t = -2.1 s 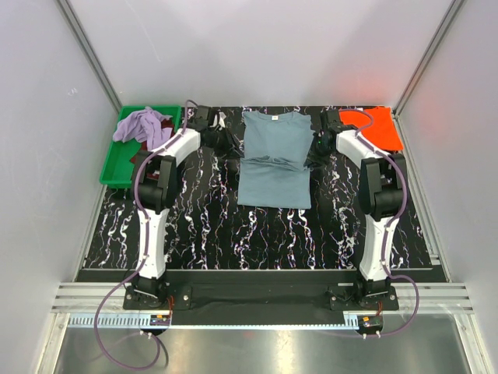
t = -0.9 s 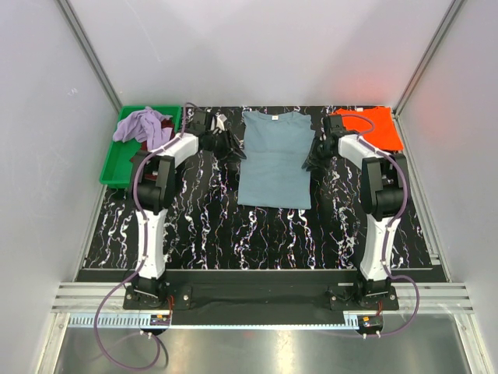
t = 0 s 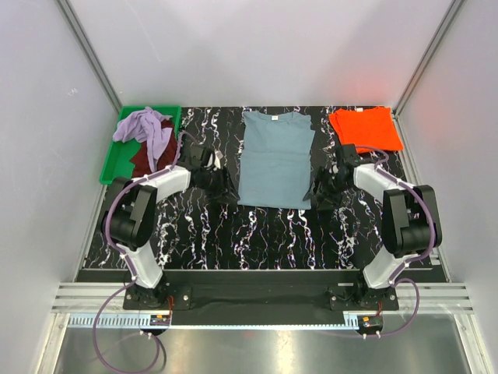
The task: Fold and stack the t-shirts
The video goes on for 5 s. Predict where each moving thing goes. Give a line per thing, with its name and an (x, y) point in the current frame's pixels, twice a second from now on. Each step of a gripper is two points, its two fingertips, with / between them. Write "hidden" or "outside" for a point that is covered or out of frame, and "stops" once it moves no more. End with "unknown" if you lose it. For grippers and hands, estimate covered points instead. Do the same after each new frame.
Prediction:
grey-blue t-shirt: (275, 160) (275, 160) (275, 160) (274, 178) (273, 188) (272, 196) stops
robot's left gripper: (229, 201)/(239, 197) (233, 204)/(242, 200) (238, 203)/(239, 203) (237, 222)/(237, 222) (231, 241)/(231, 241) (221, 246)/(230, 242) (240, 156)/(244, 154) (236, 152)/(239, 150) (236, 148)/(239, 145) (235, 145)/(238, 142) (230, 140)/(235, 135)
robot's right gripper: (305, 199)/(318, 207) (303, 203)/(313, 210) (307, 207)/(308, 208) (309, 226)/(309, 226) (308, 240)/(308, 240) (305, 244)/(313, 248) (285, 169)/(286, 169) (271, 158)/(271, 158) (265, 163)/(265, 163) (268, 165)/(268, 165) (290, 152)/(294, 154)

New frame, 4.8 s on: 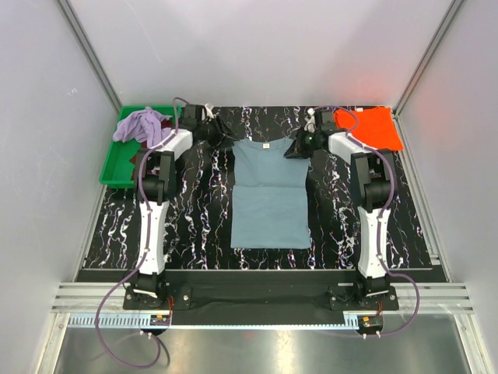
robot's left gripper: (233, 143)/(238, 138) (232, 155)/(239, 151) (235, 160)/(236, 160) (230, 161)/(236, 159) (213, 182)/(223, 178) (222, 238)/(233, 236) (229, 240)/(238, 238) (231, 241)/(239, 238) (227, 245)/(236, 242) (230, 246)/(237, 244) (228, 249)/(228, 249)
robot's right gripper: (285, 156)/(286, 157) (295, 155)/(305, 159) (303, 161)/(310, 164) (304, 161)/(308, 163) (307, 168)/(324, 178) (303, 230)/(322, 240) (301, 238)/(314, 246) (303, 242)/(311, 247) (305, 244)/(309, 247) (305, 246)/(309, 248) (307, 244)/(307, 244)

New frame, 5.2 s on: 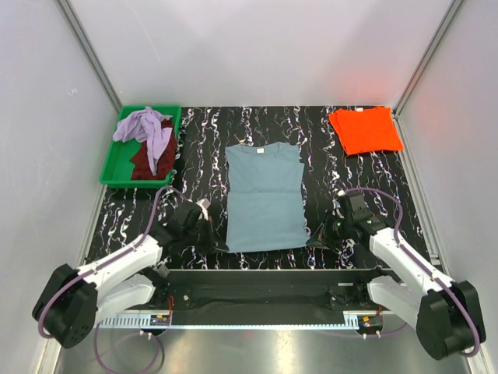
grey-blue t-shirt: (265, 197) (266, 188) (266, 179) (265, 173) (266, 166) (267, 157) (261, 144) (261, 146) (261, 146) (261, 147) (263, 156)
robot's left gripper: (227, 248)/(227, 248) (231, 233)/(231, 233) (227, 192)/(227, 192) (225, 165)/(225, 165) (233, 140)/(233, 140) (233, 136)/(233, 136) (226, 122)/(226, 122) (216, 137)/(226, 129) (224, 165)/(235, 161) (226, 166)/(232, 164) (228, 180)/(230, 179)
robot's right gripper: (308, 244)/(308, 244) (309, 223)/(309, 223) (303, 181)/(303, 181) (296, 154)/(296, 154) (300, 134)/(300, 134) (296, 131)/(296, 131) (287, 118)/(287, 118) (288, 130)/(302, 138) (292, 150)/(302, 154) (293, 162)/(296, 163) (296, 183)/(299, 184)

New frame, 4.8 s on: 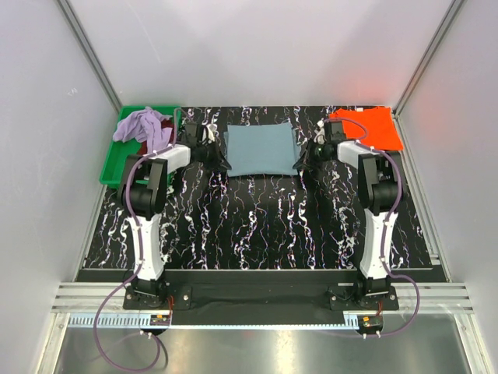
grey-blue t-shirt: (262, 150) (264, 165) (264, 165) (264, 165) (264, 165) (263, 165) (262, 164) (261, 164) (278, 157) (302, 148) (327, 139)
robot's left gripper: (230, 168)/(230, 168) (223, 182)/(231, 178) (239, 145)/(245, 141) (234, 149)/(239, 144) (222, 154)/(230, 148) (226, 174)/(234, 169) (230, 173)/(231, 173) (230, 174)/(231, 173) (221, 171)/(228, 166) (213, 178)/(222, 173) (217, 178)/(226, 173)
robot's right gripper: (295, 169)/(295, 169) (298, 187)/(309, 194) (297, 161)/(311, 169) (289, 165)/(304, 171) (289, 164)/(305, 170) (283, 161)/(297, 167) (286, 163)/(293, 167) (287, 164)/(288, 165) (297, 162)/(297, 162) (325, 133)/(325, 133) (348, 123)/(348, 123)

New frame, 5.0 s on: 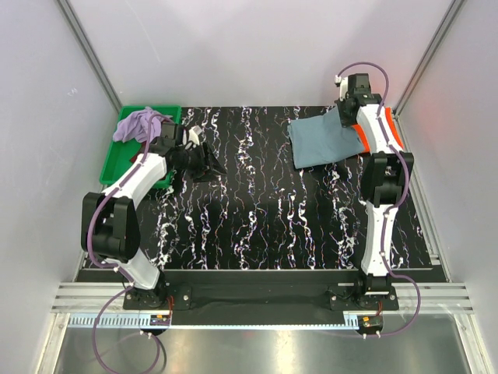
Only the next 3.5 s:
grey-blue t-shirt: (325, 139) (345, 130) (363, 123) (363, 127) stops
robot's left gripper: (217, 178)/(226, 173) (218, 178)/(227, 172) (219, 177)/(227, 172) (217, 175)/(226, 169) (217, 170)/(226, 164) (201, 129)/(217, 131) (193, 163)/(210, 168) unknown
robot's right gripper: (347, 125)/(347, 125) (362, 107)/(362, 107) (384, 101)/(384, 101) (395, 114)/(407, 113) (378, 99)/(402, 102) (331, 93)/(353, 102) (323, 162)/(341, 170) unknown

